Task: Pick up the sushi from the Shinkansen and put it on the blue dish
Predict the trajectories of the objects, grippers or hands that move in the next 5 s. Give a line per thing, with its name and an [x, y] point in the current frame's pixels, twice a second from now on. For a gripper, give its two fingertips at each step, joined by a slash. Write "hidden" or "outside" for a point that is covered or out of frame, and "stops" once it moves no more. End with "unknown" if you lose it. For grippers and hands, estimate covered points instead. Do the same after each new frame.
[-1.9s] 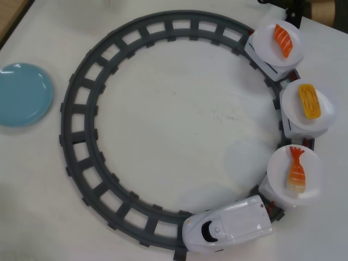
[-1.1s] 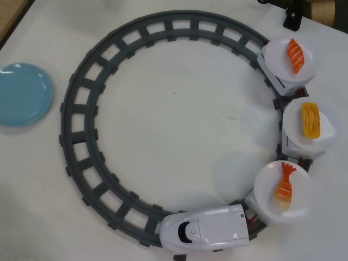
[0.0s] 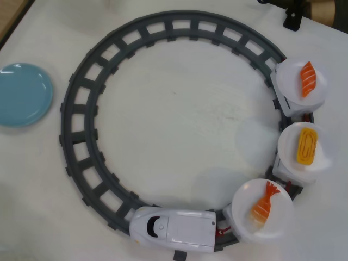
shrimp sushi: [263, 208] [251, 214] [239, 219] [225, 222] [211, 225] [196, 226] [182, 225] [169, 222] [157, 218] [144, 213] [136, 208]
yellow egg sushi: [307, 147] [302, 158] [297, 169] [290, 179] [282, 189] [273, 198] [262, 206] [249, 211] [237, 216] [224, 221] [212, 223]
salmon sushi: [308, 79] [312, 91] [314, 102] [315, 115] [315, 128] [313, 140] [310, 152] [304, 163] [298, 175] [292, 186] [285, 194]
white toy Shinkansen train: [173, 229] [160, 226] [147, 222] [135, 217] [124, 211] [113, 202] [104, 192] [97, 182] [91, 171] [85, 161] [81, 150]
white plate on train car: [263, 210] [251, 216] [239, 222] [224, 226] [210, 229] [196, 229] [181, 229] [168, 225] [155, 221] [141, 217] [130, 214]
white plate on train car: [306, 151] [302, 162] [297, 173] [289, 184] [281, 194] [272, 202] [261, 210] [249, 216] [236, 221] [223, 226] [212, 228]
white plate on train car: [302, 82] [307, 93] [309, 104] [311, 116] [311, 128] [309, 140] [306, 152] [301, 163] [295, 174] [289, 185] [282, 193]
white robot gripper: outside outside outside outside [34, 158]/[32, 169] [67, 176]/[65, 191] [89, 192]/[88, 214] [102, 193]/[101, 219] [113, 191]/[113, 221] [124, 188]/[124, 222] [122, 191]/[120, 214]

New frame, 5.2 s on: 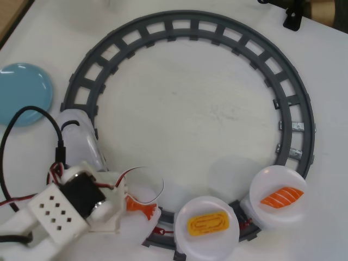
shrimp sushi: [133, 206] [137, 194] [127, 194] [110, 183] [67, 152] [25, 134] [7, 118] [3, 102] [7, 97] [13, 96] [16, 95]
yellow egg sushi: [208, 224] [208, 223] [203, 224] [189, 224] [175, 222] [161, 219] [147, 214] [134, 207] [122, 200] [111, 191] [101, 182]
salmon sushi: [282, 197] [282, 198] [279, 201] [268, 209] [256, 217] [243, 222] [228, 227] [213, 230] [198, 231] [183, 230] [167, 228]
white toy Shinkansen train: [80, 145] [80, 148] [78, 142] [75, 129] [75, 117] [75, 106] [77, 96] [80, 86] [84, 76] [90, 67] [97, 58]
white plate on train car: [126, 213] [128, 220] [123, 210] [112, 199] [101, 190] [92, 179] [85, 167] [79, 155] [74, 142] [72, 130] [71, 117]
white plate on train car: [207, 229] [207, 229] [202, 229] [187, 229] [173, 228] [159, 224] [145, 219] [131, 213] [119, 205] [108, 196] [98, 187]
white plate on train car: [279, 196] [279, 196] [277, 199] [266, 207] [254, 215] [242, 220] [228, 224] [213, 228] [198, 229] [183, 229] [168, 227]
white robot gripper: [120, 192]/[116, 210] [125, 184]/[120, 201] [113, 184]/[109, 200] [95, 173]/[93, 189] [50, 144]/[49, 161] outside outside outside outside outside outside

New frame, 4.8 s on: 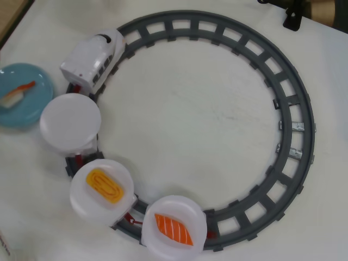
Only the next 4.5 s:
yellow egg sushi: [105, 186] [96, 175] [88, 164] [82, 152] [78, 141] [75, 129] [74, 116] [73, 104] [75, 93] [77, 82]
salmon sushi: [173, 229] [158, 226] [145, 221] [131, 215] [118, 207] [107, 198] [97, 188] [88, 177] [81, 166] [75, 154]
white toy Shinkansen train: [94, 61] [102, 53] [109, 45] [119, 38] [129, 32] [139, 27] [150, 22] [161, 18] [172, 16] [184, 15]
white plate on train car: [71, 122] [71, 109] [72, 97] [75, 85] [79, 74] [85, 64] [91, 53] [98, 44] [105, 36] [114, 28]
white plate on train car: [102, 191] [92, 180] [85, 169] [79, 157] [75, 145] [72, 133] [71, 120] [71, 108] [72, 96] [75, 84]
white plate on train car: [174, 228] [159, 225] [146, 221] [133, 215] [121, 207] [110, 199] [100, 190] [92, 178] [84, 167] [78, 156]

